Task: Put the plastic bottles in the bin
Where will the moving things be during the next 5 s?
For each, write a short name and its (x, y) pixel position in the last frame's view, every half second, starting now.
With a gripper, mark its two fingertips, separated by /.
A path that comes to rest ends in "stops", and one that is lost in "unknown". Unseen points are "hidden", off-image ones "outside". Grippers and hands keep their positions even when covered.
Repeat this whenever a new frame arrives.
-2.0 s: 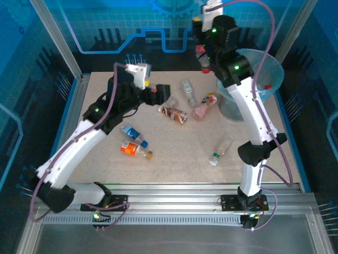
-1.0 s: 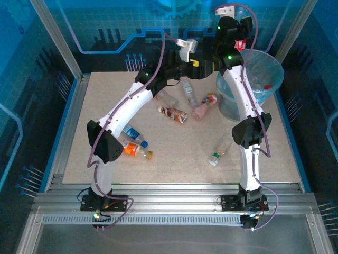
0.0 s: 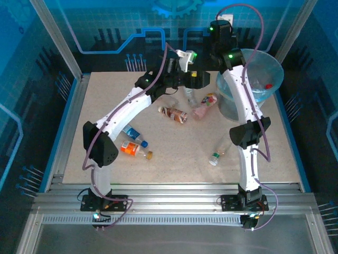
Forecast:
bin with blue liner: (249, 85) (249, 85) (249, 85) (247, 84) (246, 83) (245, 83) (245, 83) (245, 83) (243, 82) (231, 81) (217, 81)
pink bottle: (204, 106) (204, 106) (204, 106) (204, 106) (204, 106) (204, 106) (204, 106) (204, 106) (202, 106) (195, 104) (185, 104)
clear bottle with white label: (189, 93) (189, 93) (189, 93) (189, 93) (189, 93) (189, 93) (189, 93) (189, 93) (189, 93) (185, 93) (177, 92)
robot's left gripper: (196, 75)/(210, 77) (188, 80)/(203, 82) (184, 80)/(199, 82) (183, 81)/(198, 83) (179, 82)/(195, 84) (179, 83)/(194, 85) (179, 83)/(194, 84) (179, 83)/(194, 84) (178, 83)/(193, 84) (174, 83)/(190, 84) (169, 87)/(185, 88)
robot's right gripper: (220, 36)/(233, 37) (216, 62)/(227, 62) (221, 64)/(226, 64) (221, 61)/(222, 61) (209, 63)/(214, 63) (214, 64)/(221, 63) (218, 66)/(225, 66) (219, 68)/(222, 68) (217, 67)/(218, 67) (204, 68)/(206, 68) (191, 72)/(192, 72)

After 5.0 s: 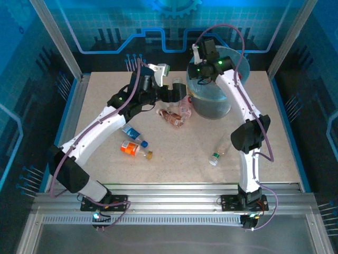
orange-label bottle: (136, 150) (136, 150) (136, 150) (136, 150) (136, 150) (137, 150) (138, 152) (138, 153) (162, 105) (195, 57) (209, 61)
robot's left gripper: (169, 87)/(185, 88) (157, 92)/(174, 94) (132, 109)/(151, 110) (101, 137)/(122, 131) (83, 144)/(103, 136) (82, 143)/(103, 136) (83, 141)/(104, 133) (85, 138)/(106, 131) (95, 111)/(117, 106) (163, 77)/(182, 80) (175, 81)/(193, 85)
robot's right gripper: (191, 72)/(192, 72) (183, 74)/(201, 71) (177, 68)/(198, 61) (130, 123)/(139, 115) (121, 154)/(128, 145) (122, 154)/(130, 141) (126, 157)/(133, 144) (129, 157)/(134, 147) (132, 111)/(140, 103) (199, 40)/(212, 38) (201, 52)/(217, 52)

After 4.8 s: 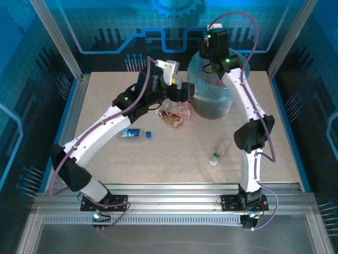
orange-label bottle: (208, 56) (209, 69) (211, 77) (213, 78) (214, 77) stops
blue-label bottle: (134, 133) (134, 133) (134, 133) (134, 133) (134, 133) (134, 134) (134, 135) (156, 99) (185, 50) hidden hidden
robot's left gripper: (175, 81)/(193, 85) (175, 81)/(193, 86) (174, 83)/(192, 88) (152, 94)/(171, 98) (114, 123)/(135, 121) (96, 136)/(117, 131) (94, 139)/(115, 133) (100, 120)/(121, 115) (148, 68)/(168, 68) (193, 70)/(210, 72) (193, 72)/(210, 74)
robot's right gripper: (205, 45)/(217, 45) (201, 57)/(216, 56) (203, 62)/(216, 62) (173, 60)/(190, 54) (144, 121)/(153, 109) (127, 144)/(130, 128) (132, 144)/(134, 133) (133, 112)/(137, 102) (192, 44)/(204, 39) (219, 48)/(233, 46) (216, 50)/(233, 49)

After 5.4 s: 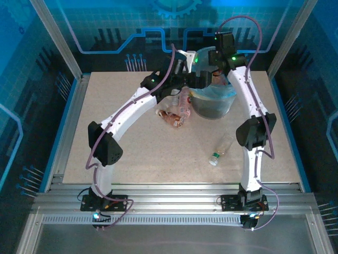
clear bottle with red label and red cap: (220, 82) (219, 79) hidden (218, 74) (218, 74) (218, 74) (218, 74) hidden hidden (217, 74) hidden
clear bottle with green band: (222, 149) (222, 149) (222, 149) (222, 149) (222, 144) (223, 135) (224, 126) (213, 78) (210, 61) (206, 63) (202, 67)
robot's left gripper: (192, 74)/(209, 77) (185, 81)/(202, 84) (178, 111)/(193, 123) (195, 137)/(204, 156) (204, 139)/(213, 156) (204, 136)/(214, 153) (200, 126)/(212, 144) (174, 87)/(194, 99) (164, 84)/(185, 93) (168, 85)/(188, 92) (166, 82)/(186, 89)
robot's right gripper: (215, 56)/(229, 55) (207, 60)/(223, 59) (209, 103)/(226, 104) (222, 142)/(239, 148) (217, 142)/(232, 149) (220, 141)/(229, 146) (223, 123)/(232, 127) (210, 73)/(222, 73) (207, 49)/(218, 48) (202, 57)/(216, 57) (202, 55)/(216, 55)

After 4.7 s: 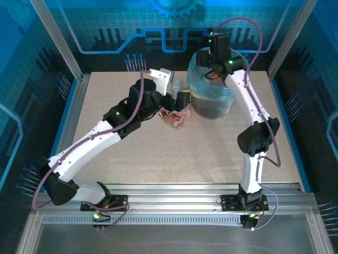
clear bottle with green band: (204, 63) (202, 69) (202, 75) stops
brown coffee bottle: (171, 118) (171, 118) (171, 118) (171, 118) (171, 118) (171, 118) (171, 118) (170, 118) (169, 118) (167, 99) (191, 74)
robot's left gripper: (167, 84)/(187, 91) (165, 81)/(185, 88) (162, 81)/(182, 86) (151, 92)/(171, 94) (130, 98)/(149, 97) (122, 104)/(141, 102) (122, 110)/(140, 107) (123, 114)/(141, 111) (124, 115)/(141, 112) (119, 103)/(137, 100) (149, 85)/(166, 85)
robot's right gripper: (201, 57)/(218, 58) (199, 59)/(211, 60) (196, 67)/(206, 68) (197, 55)/(212, 55) (163, 79)/(177, 71) (157, 109)/(168, 100) (162, 120)/(173, 111) (169, 125)/(180, 116) (171, 126)/(179, 119) (167, 115)/(176, 109) (203, 75)/(214, 73)

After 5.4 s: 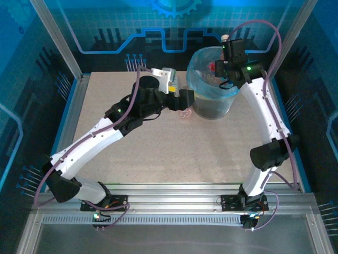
brown coffee bottle: (224, 53) (221, 59) hidden hidden hidden hidden hidden hidden hidden hidden (221, 61)
robot's left gripper: (175, 89)/(193, 92) (176, 89)/(194, 93) (176, 91)/(193, 95) (174, 91)/(192, 95) (176, 85)/(195, 90) (176, 86)/(195, 90) (175, 87)/(194, 91) (173, 86)/(192, 90) (174, 88)/(192, 91) (166, 93)/(185, 96) (139, 114)/(157, 114)
robot's right gripper: (221, 68)/(233, 68) (221, 68)/(240, 67) (223, 67)/(240, 66) (212, 49)/(230, 49) (214, 50)/(225, 52) (213, 65)/(225, 66) (212, 51)/(231, 52) (210, 49)/(226, 50) (204, 58)/(219, 58) (193, 61)/(209, 59) (159, 101)/(174, 96)

